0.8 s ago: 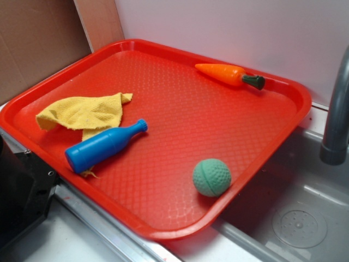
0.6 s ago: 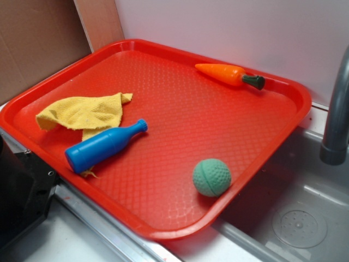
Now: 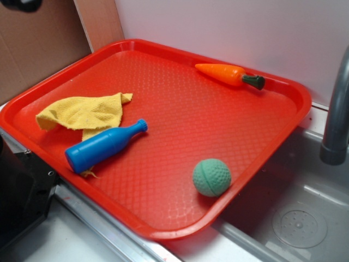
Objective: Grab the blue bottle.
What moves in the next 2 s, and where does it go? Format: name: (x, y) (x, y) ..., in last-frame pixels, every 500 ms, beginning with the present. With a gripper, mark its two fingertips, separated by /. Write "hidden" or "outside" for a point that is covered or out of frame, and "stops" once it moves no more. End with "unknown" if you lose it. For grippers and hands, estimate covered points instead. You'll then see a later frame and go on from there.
robot's right gripper: (1, 2)/(31, 9) (27, 51)/(63, 59) (56, 101)/(91, 116) (76, 129)/(107, 149) (85, 148)/(113, 171)

